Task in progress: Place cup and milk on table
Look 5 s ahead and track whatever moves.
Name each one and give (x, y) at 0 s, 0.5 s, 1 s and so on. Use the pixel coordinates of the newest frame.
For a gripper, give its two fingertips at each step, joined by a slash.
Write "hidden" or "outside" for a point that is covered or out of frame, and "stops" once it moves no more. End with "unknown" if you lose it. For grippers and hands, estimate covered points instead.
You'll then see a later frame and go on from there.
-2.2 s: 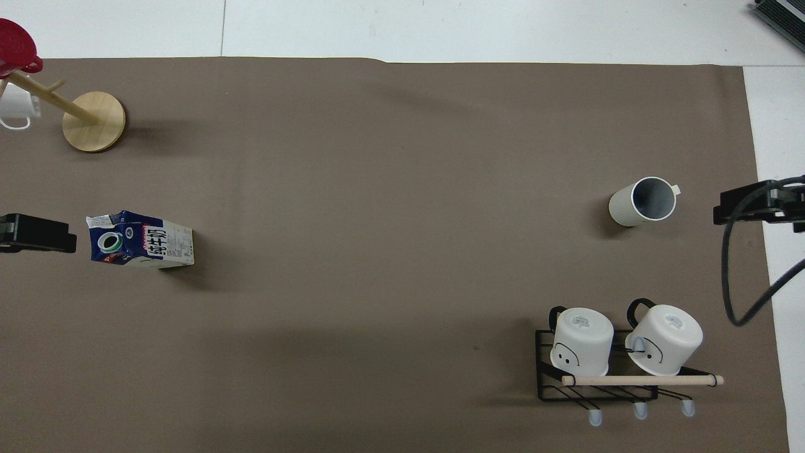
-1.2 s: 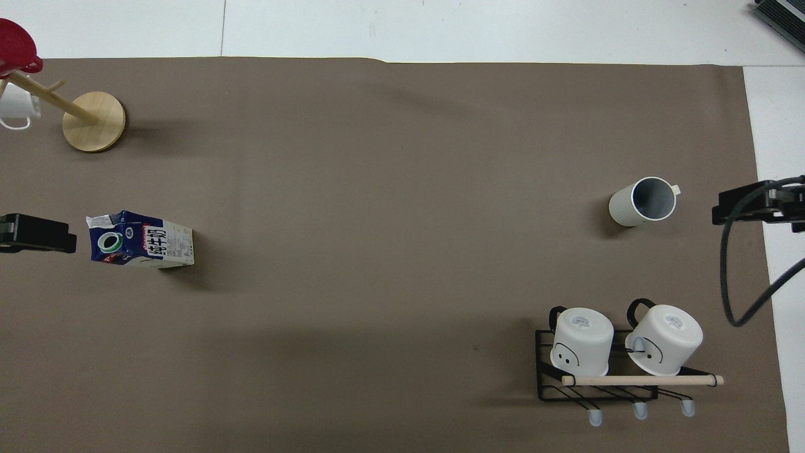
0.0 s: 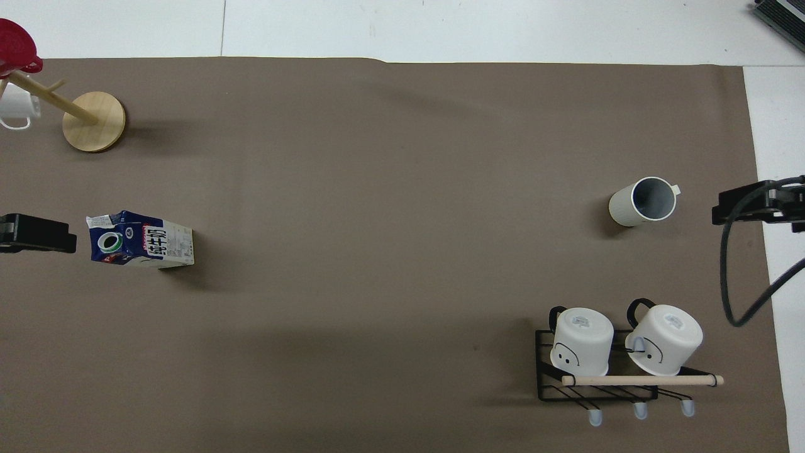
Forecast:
robot's left gripper: (65, 242)/outside (65, 242)/outside (65, 242)/outside (66, 242)/outside (73, 243)/outside (69, 248)/outside (69, 252)/outside (59, 255)/outside (57, 256)/outside (68, 263)/outside (92, 254)/(25, 259)

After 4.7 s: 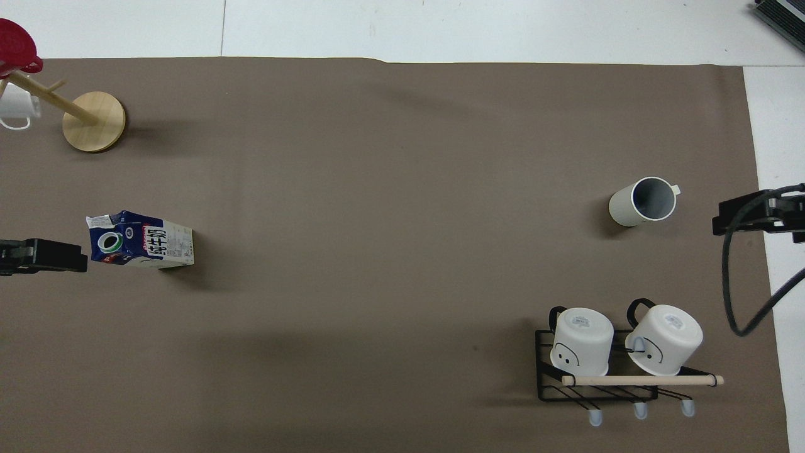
white cup with grey interior: (644, 201) (644, 201) (644, 201) (644, 201) (644, 201) (644, 201) (644, 201) (644, 201) (644, 201) (645, 200) (595, 205)
robot's left gripper: (77, 262)/(6, 266) (99, 251)/(34, 255) (104, 248)/(40, 252) (105, 248)/(42, 253) (106, 248)/(42, 253) (111, 248)/(49, 253) (123, 244)/(64, 248) (138, 238)/(83, 242) (140, 234)/(85, 238) (138, 235)/(100, 237) (136, 235)/(103, 237)
robot's right gripper: (796, 233)/(720, 226) (795, 233)/(719, 226) (796, 233)/(719, 226) (793, 233)/(716, 226) (788, 204)/(713, 197) (715, 197)/(656, 191) (679, 193)/(629, 189) (655, 199)/(609, 196) (633, 201)/(612, 201) (626, 199)/(624, 199) (589, 200)/(586, 200)

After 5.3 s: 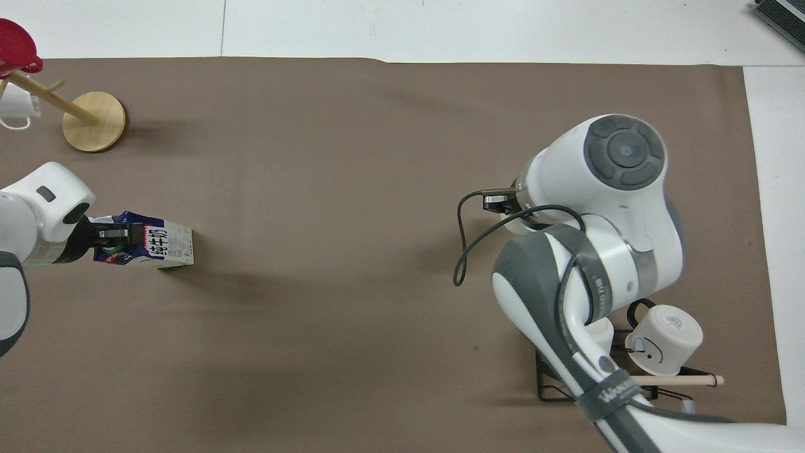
blue and white milk carton: (141, 240) (138, 232) (151, 222) (182, 221) (218, 226) (263, 235) (304, 251) (309, 253) (320, 254) stops
white cup with grey interior: (535, 211) hidden hidden hidden hidden (399, 252) stops
robot's left gripper: (136, 235)/(104, 237) (131, 226)/(100, 228) (136, 216)/(106, 220) (173, 212)/(143, 218) (209, 216)/(180, 222) (261, 227)/(232, 234) (304, 245)/(274, 251) (305, 246)/(276, 252) (327, 249)/(297, 255) stops
robot's right gripper: (517, 207)/(515, 207) (422, 244)/(420, 243) (387, 243)/(385, 243) (388, 248)/(382, 247) (396, 240)/(365, 230) (515, 193)/(460, 173) (713, 187)/(648, 171) (765, 218)/(694, 198) (767, 227)/(695, 210) stops

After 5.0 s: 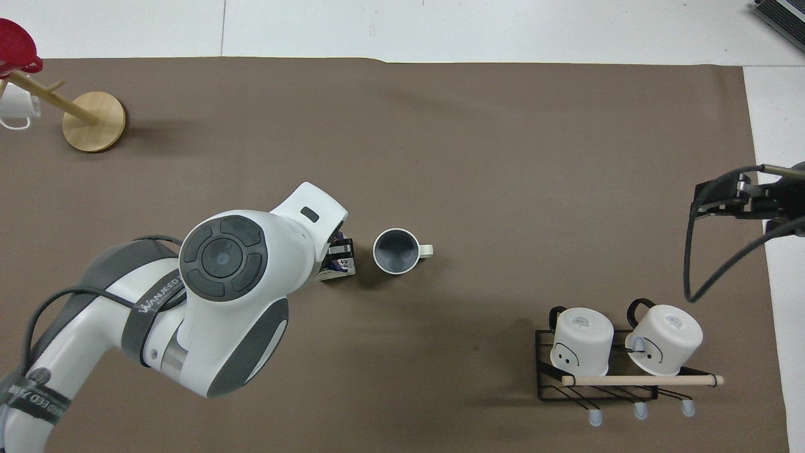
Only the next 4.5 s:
robot's left gripper: (331, 249)/(300, 253) (335, 248)/(297, 254) (341, 239)/(287, 246) (289, 217)/(227, 224) (178, 211)/(110, 212) (141, 218)/(69, 221) (130, 217)/(58, 222) (107, 216)/(34, 224) (108, 220)/(35, 227) (109, 227)/(36, 232)

